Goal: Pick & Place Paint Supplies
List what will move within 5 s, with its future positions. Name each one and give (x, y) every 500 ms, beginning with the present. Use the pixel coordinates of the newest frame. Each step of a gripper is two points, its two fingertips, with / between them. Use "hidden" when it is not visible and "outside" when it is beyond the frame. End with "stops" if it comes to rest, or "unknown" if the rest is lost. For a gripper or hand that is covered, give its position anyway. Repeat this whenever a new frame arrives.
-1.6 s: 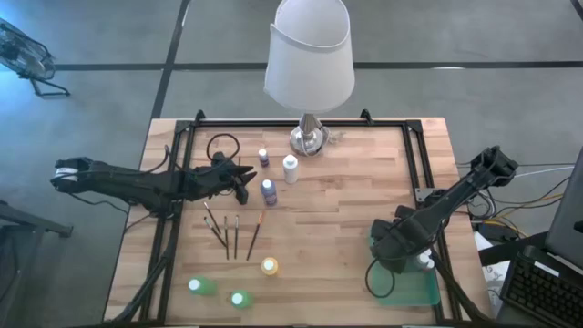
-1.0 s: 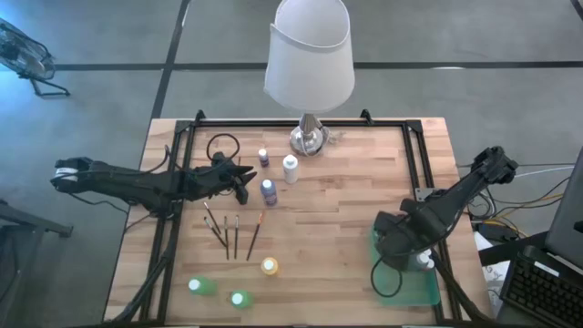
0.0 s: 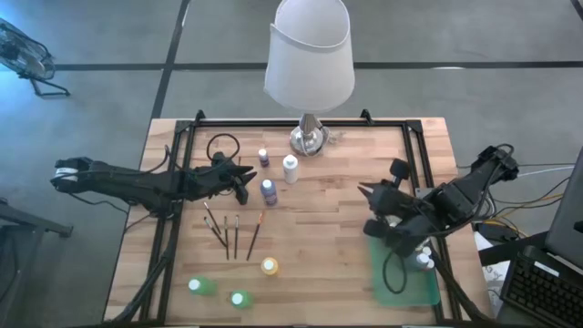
robot's left gripper: (253, 167)/(256, 172) (254, 166)/(257, 170) (253, 140)/(257, 146) (247, 110)/(248, 115) (253, 112)/(255, 118) (248, 117)/(251, 126) (248, 127)/(253, 136) (253, 135)/(257, 145) (259, 144)/(261, 155) stops
robot's right gripper: (359, 186)/(360, 184) (354, 169)/(355, 167) (353, 160)/(355, 157) (354, 154)/(357, 149) (355, 150)/(357, 146) (359, 142)/(361, 140) (360, 146)/(362, 143) (353, 150)/(354, 148) (351, 153)/(353, 150) stops

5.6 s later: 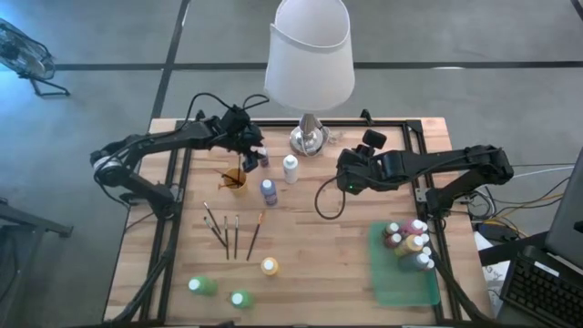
small purple paint bottle with white cap: (263, 158) (263, 158) (263, 158) (263, 157) (260, 154) (256, 150) (252, 147) (270, 168) (288, 189) (306, 210) (316, 214)
robot's left gripper: (261, 145)/(264, 155) (259, 143)/(263, 154) (262, 145)/(265, 156) (263, 147)/(265, 154) (262, 146)/(264, 151) (259, 134)/(261, 140) (250, 138)/(251, 145) (260, 171)/(259, 179) (287, 193)/(285, 202) (307, 201)/(305, 210) (319, 208)/(316, 216)
robot's right gripper: (350, 155)/(352, 150) (350, 156)/(352, 151) (350, 155)/(352, 152) (349, 156)/(352, 151) (350, 155)/(352, 152) (350, 155)/(352, 152) (347, 160)/(350, 154) (324, 195)/(326, 184) (316, 228)/(317, 214) stops

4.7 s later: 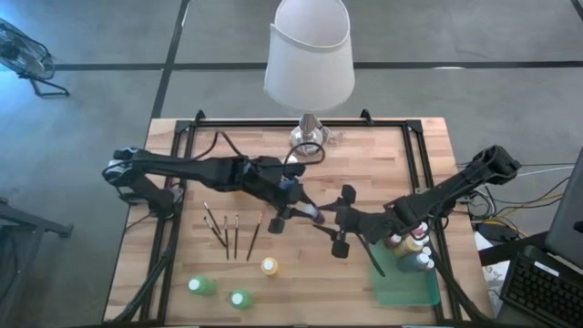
small purple paint bottle with white cap: (314, 214) (318, 214) (320, 215) (334, 223) (332, 222) (330, 227) (330, 228) (331, 225) (315, 225) (314, 223) (315, 220)
robot's left gripper: (315, 206)/(312, 215) (318, 206)/(315, 215) (317, 200)/(314, 213) (305, 192)/(303, 210) (315, 205)/(312, 223) (336, 216)/(330, 234) (341, 218)/(335, 236) (340, 220)/(336, 233) (323, 218)/(319, 230) (322, 217)/(319, 227) (322, 214)/(320, 224)
robot's right gripper: (313, 224)/(316, 209) (315, 222)/(317, 212) (318, 223)/(319, 215) (330, 226)/(332, 218) (329, 229)/(330, 220) (326, 231)/(328, 222) (326, 232)/(328, 222) (327, 231)/(328, 221) (329, 243)/(329, 228) (329, 237)/(330, 230) (329, 239)/(330, 224)

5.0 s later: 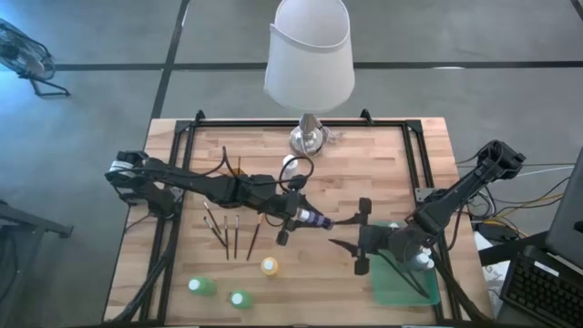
small purple paint bottle with white cap: (315, 220) (315, 216) (314, 213) (313, 211) (314, 210) (314, 209) (319, 213) (326, 220) (331, 224) stops
robot's left gripper: (322, 214)/(320, 224) (321, 211)/(318, 221) (317, 204)/(316, 214) (318, 205)/(316, 215) (316, 205)/(315, 215) (316, 199)/(313, 216) (304, 193)/(303, 212) (305, 203)/(301, 223) (330, 206)/(326, 227) (341, 214)/(336, 234) (341, 218)/(338, 230)
robot's right gripper: (329, 239)/(330, 224) (322, 227)/(326, 209) (320, 221)/(323, 205) (312, 221)/(315, 204) (313, 214)/(315, 206) (314, 213)/(316, 206) (331, 217)/(333, 210) (327, 227)/(328, 219) stops

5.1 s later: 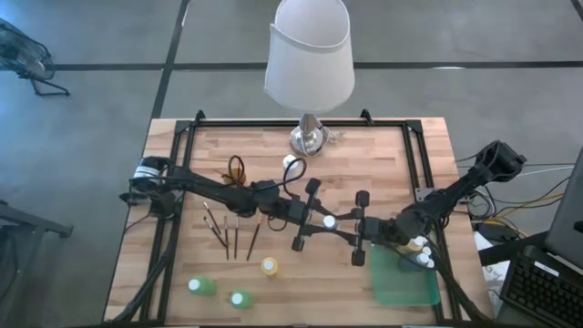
small purple paint bottle with white cap: (330, 223) (328, 221) (312, 213) (312, 217) (312, 217) (311, 217) (310, 217) hidden hidden hidden hidden
robot's left gripper: (340, 219)/(338, 229) (337, 219)/(335, 229) (315, 210)/(314, 219) (310, 213)/(309, 222) (310, 213)/(309, 222) (309, 213)/(308, 222) (306, 213)/(305, 222) (305, 213)/(304, 222) (307, 213)/(306, 222) (307, 213)/(305, 222) (308, 209)/(306, 227)
robot's right gripper: (326, 227)/(327, 219) (327, 234)/(329, 216) (335, 236)/(337, 212) (327, 232)/(329, 209) (319, 226)/(320, 205) (314, 225)/(315, 204) (313, 223)/(313, 207) (312, 220)/(312, 207) (312, 219)/(312, 211) stops

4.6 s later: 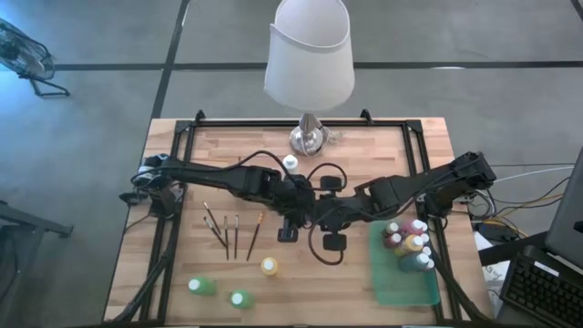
robot's left gripper: (307, 212)/(306, 223) (308, 208)/(305, 226) (310, 197)/(308, 217) (303, 191)/(302, 211) (298, 188)/(297, 208) stops
robot's right gripper: (312, 219)/(312, 212) (313, 219)/(313, 212) (342, 215)/(343, 208) (371, 232)/(372, 225) (385, 246)/(388, 239) (391, 260)/(392, 253) (397, 265)/(396, 258) (400, 259)/(399, 251) stops

